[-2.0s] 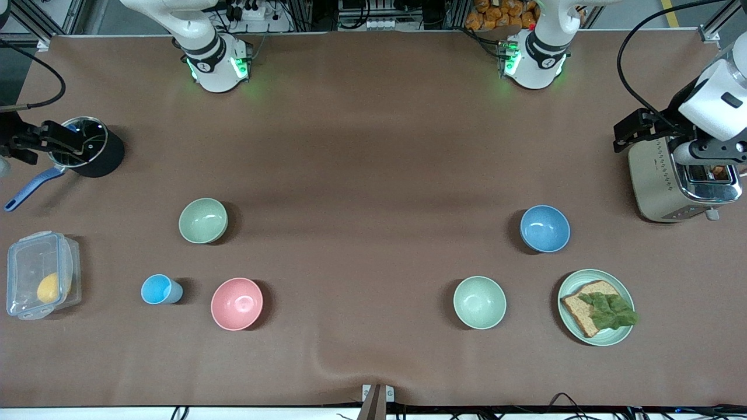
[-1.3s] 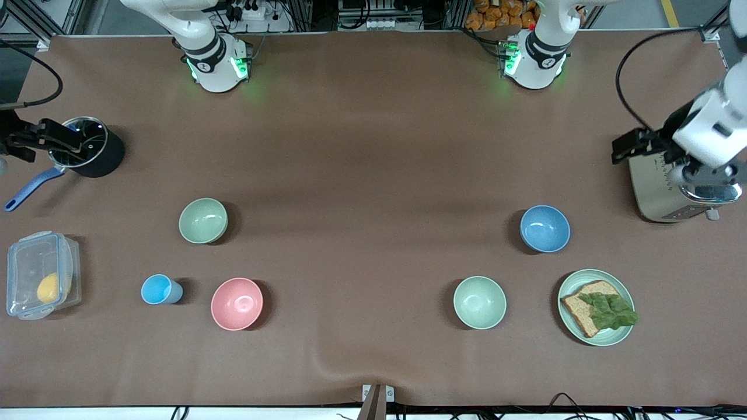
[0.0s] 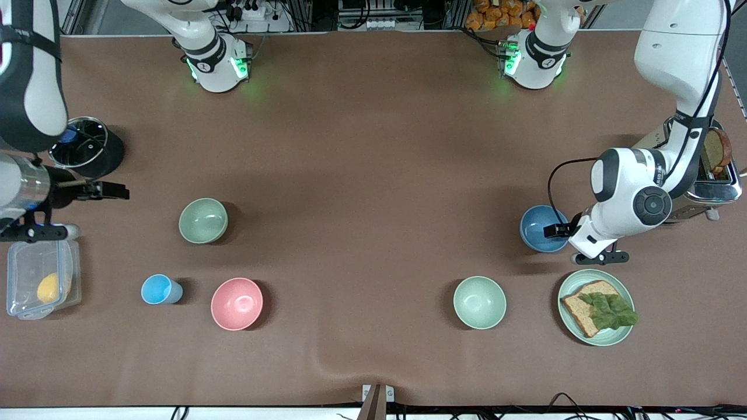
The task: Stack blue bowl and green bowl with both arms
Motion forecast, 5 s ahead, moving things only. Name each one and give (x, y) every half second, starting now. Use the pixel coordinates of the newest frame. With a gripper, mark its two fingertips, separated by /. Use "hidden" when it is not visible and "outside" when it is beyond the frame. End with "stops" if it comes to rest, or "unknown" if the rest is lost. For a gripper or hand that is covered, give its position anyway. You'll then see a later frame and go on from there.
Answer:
blue bowl: (545, 229) (545, 229) (542, 229) (542, 236) (540, 238) (532, 241) (522, 239) (513, 237) (505, 237) stops
green bowl: (203, 220) (203, 220) (203, 220) (203, 220) (203, 220) (203, 220) (211, 224) (214, 227) (223, 230) (273, 237) (328, 245)
robot's left gripper: (549, 236)/(580, 234) (550, 236)/(579, 233) (558, 235)/(567, 235) (561, 236)/(563, 236) (562, 237)/(563, 237) (554, 240)/(556, 240) (546, 237)/(548, 237) (531, 235)/(533, 234) (529, 234)/(530, 233) stops
robot's right gripper: (88, 196)/(127, 195) (116, 216)/(152, 215) (139, 228)/(172, 227) (165, 237)/(195, 237) (179, 229)/(207, 229) (177, 224)/(204, 224) (192, 224)/(198, 224) (195, 222)/(196, 222) (202, 225)/(203, 225) (247, 228)/(249, 228) (311, 231)/(312, 232)

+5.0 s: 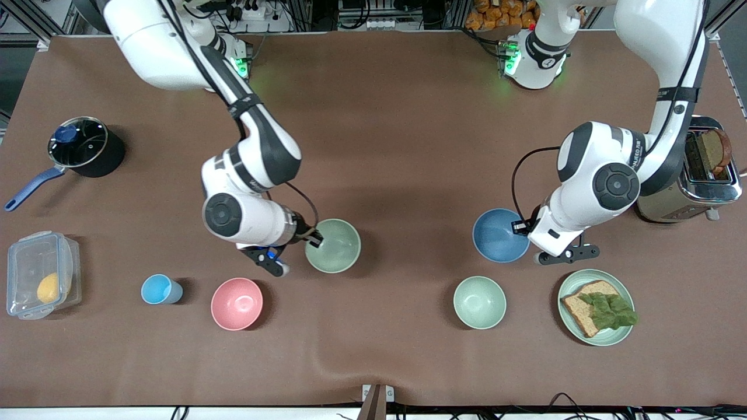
blue bowl: (501, 236) (493, 234) (484, 233) (467, 232) (459, 234) (437, 234) (419, 241) (407, 241) (404, 242) stops
green bowl: (333, 246) (381, 237) (392, 242) (399, 244) (400, 244) (400, 244) (400, 244) (400, 244) hidden hidden hidden
robot's left gripper: (524, 233)/(527, 232) (516, 230)/(517, 230) (506, 228)/(508, 227) (489, 226)/(491, 225) (482, 226)/(484, 226) (460, 226)/(461, 225) (440, 232)/(442, 232) (427, 232)/(429, 231) (421, 233)/(423, 233) stops
robot's right gripper: (315, 232)/(316, 233) (366, 224)/(367, 224) (377, 230)/(378, 231) (387, 228)/(388, 229) (376, 226)/(389, 242) (355, 238)/(365, 267) (359, 244)/(366, 273) (362, 243)/(369, 272) (364, 243)/(370, 271) stops

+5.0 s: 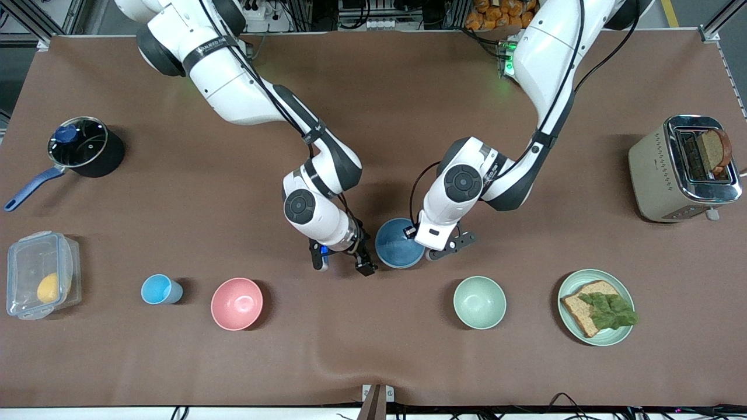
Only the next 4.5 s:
robot's left gripper: (418, 235)/(421, 233) (409, 239)/(427, 230) (418, 251)/(447, 237) (494, 229)/(530, 215) (577, 186)/(620, 176) (596, 151)/(643, 141) (611, 150)/(659, 143) (629, 144)/(678, 137) stops
robot's right gripper: (368, 240)/(375, 268) (368, 240)/(375, 268) (368, 240)/(375, 268) (362, 245)/(369, 273) (318, 252)/(331, 280) (240, 246)/(260, 271) (217, 233)/(244, 249) (178, 230)/(213, 236) (120, 201)/(161, 201) (61, 169)/(106, 169)

